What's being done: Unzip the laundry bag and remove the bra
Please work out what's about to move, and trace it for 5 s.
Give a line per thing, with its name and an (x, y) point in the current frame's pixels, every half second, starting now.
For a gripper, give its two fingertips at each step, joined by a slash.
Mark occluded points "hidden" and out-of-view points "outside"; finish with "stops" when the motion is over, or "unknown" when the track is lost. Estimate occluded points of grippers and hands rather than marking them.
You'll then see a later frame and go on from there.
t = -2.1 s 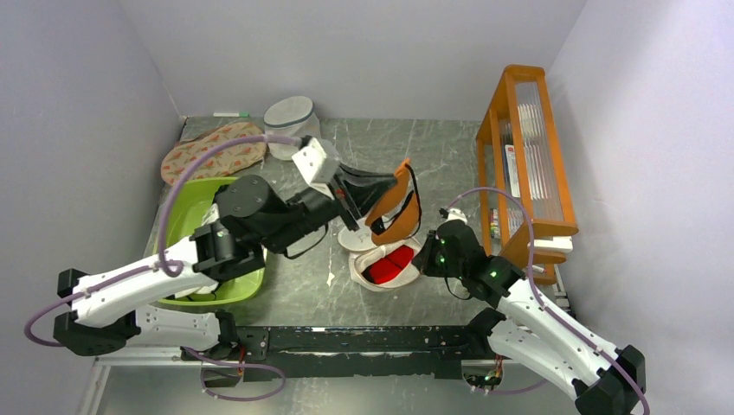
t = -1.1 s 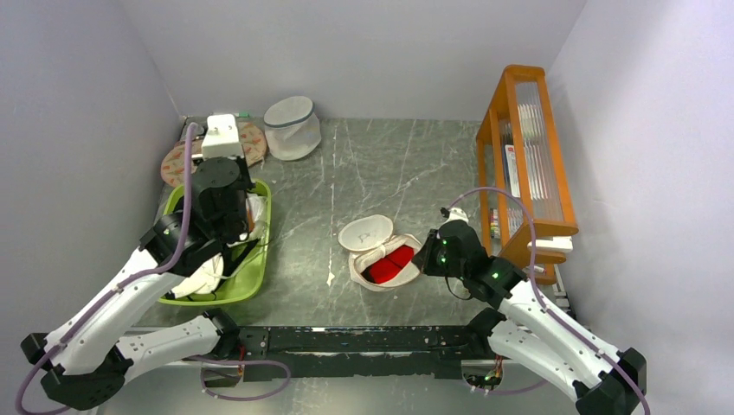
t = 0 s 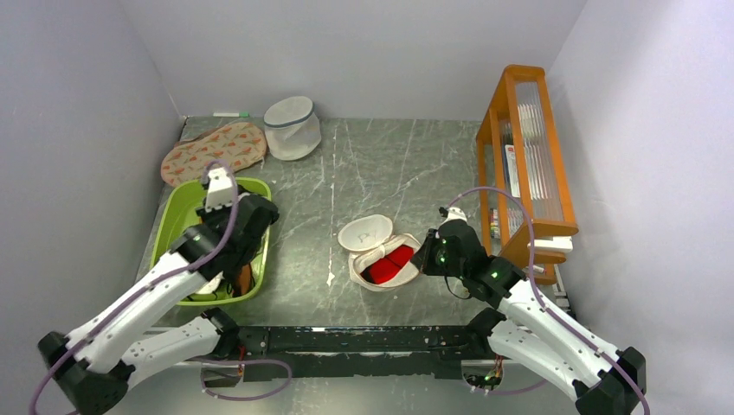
robot's left gripper: (212, 216)/(212, 216) (227, 205)/(227, 205) (225, 208)/(239, 201) (235, 188)/(264, 180) (330, 220)/(349, 223) (405, 256)/(418, 265) (411, 261)/(414, 263) (409, 254)/(419, 260) (404, 255)/(415, 263) (405, 254)/(405, 254) (409, 256)/(409, 256)

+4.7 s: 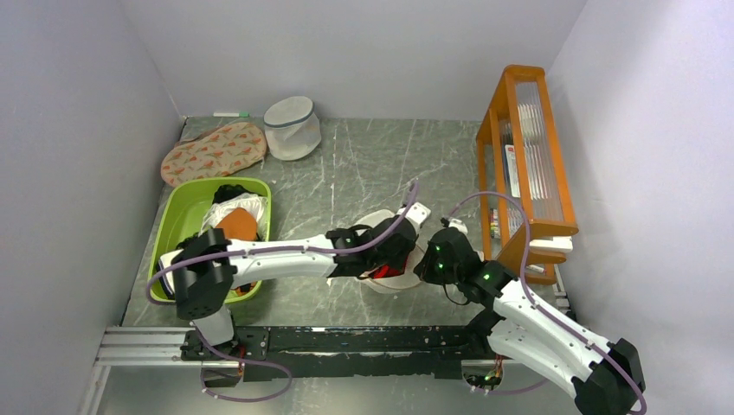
red bra: (389, 264) (390, 263) (390, 246) (387, 213) (381, 203) (376, 207) (369, 178) (314, 192) (245, 225) (210, 255) (209, 247)
white mesh laundry bag with beige trim: (387, 252) (387, 254) (385, 258) (382, 255) (374, 258) (372, 267) (375, 268) (374, 267) stops
robot's left gripper: (406, 252)/(406, 252) (407, 258)/(407, 258) (395, 255)/(395, 255) (382, 196)/(382, 196) (358, 162)/(358, 162) (374, 170)/(374, 170) (370, 144)/(370, 144) (317, 128)/(317, 128) (237, 153)/(237, 153) (209, 192)/(209, 192) (225, 210)/(225, 210)
robot's right gripper: (416, 269)/(416, 269) (417, 252)/(418, 252) (416, 256)/(417, 256) (410, 256)/(411, 256) (406, 256)/(407, 256) (408, 257)/(409, 257) (410, 255)/(411, 255) (409, 245)/(410, 245) (406, 246)/(408, 246) stops

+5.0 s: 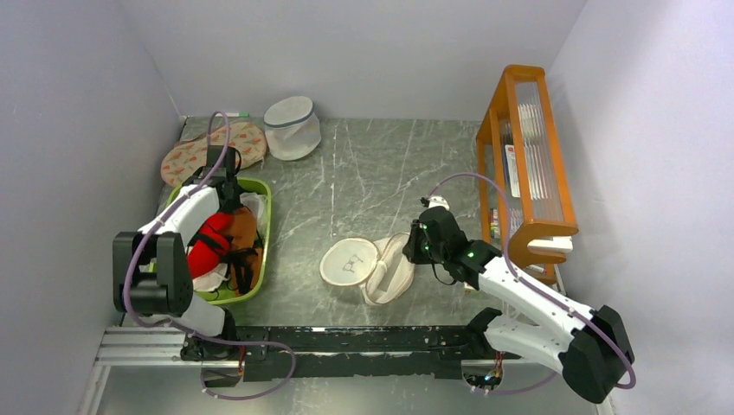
white mesh laundry bag with beige trim: (368, 267) (367, 267) (367, 267) (367, 267) (367, 267) (367, 267) (365, 241) (373, 234) (380, 243) (384, 250) (386, 250)
robot's left gripper: (228, 210)/(228, 210) (208, 197)/(240, 190) (230, 189)/(257, 180) (309, 247)/(323, 242) (308, 282)/(326, 267) (329, 275)/(335, 268) (328, 220)/(328, 220) (339, 215)/(339, 215) (364, 242)/(364, 242) (385, 259)/(388, 275) (364, 237)/(378, 262)
robot's right gripper: (404, 250)/(406, 250) (402, 248)/(405, 248) (402, 245)/(406, 245) (403, 245)/(407, 245) (405, 246)/(408, 246) (404, 246)/(408, 246) (403, 244)/(406, 244) (397, 224)/(399, 225) (412, 222)/(421, 223) (449, 192)/(467, 194) (447, 197)/(466, 199)

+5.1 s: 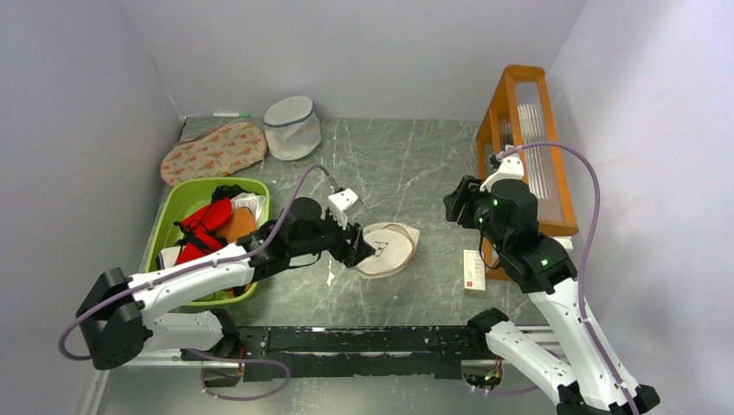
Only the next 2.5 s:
white mesh laundry bag with beige trim: (387, 250) (392, 252) (423, 226) (432, 219) stops
robot's left gripper: (361, 236)/(375, 252) (374, 269)/(388, 275) (417, 239)/(432, 244) (399, 227)/(412, 230) (264, 158)/(286, 157) (121, 134)/(174, 140)
robot's right gripper: (447, 197)/(465, 199) (448, 200)/(467, 202) (450, 201)/(468, 203) (452, 196)/(473, 198) (443, 196)/(475, 197) (456, 169)/(498, 164)

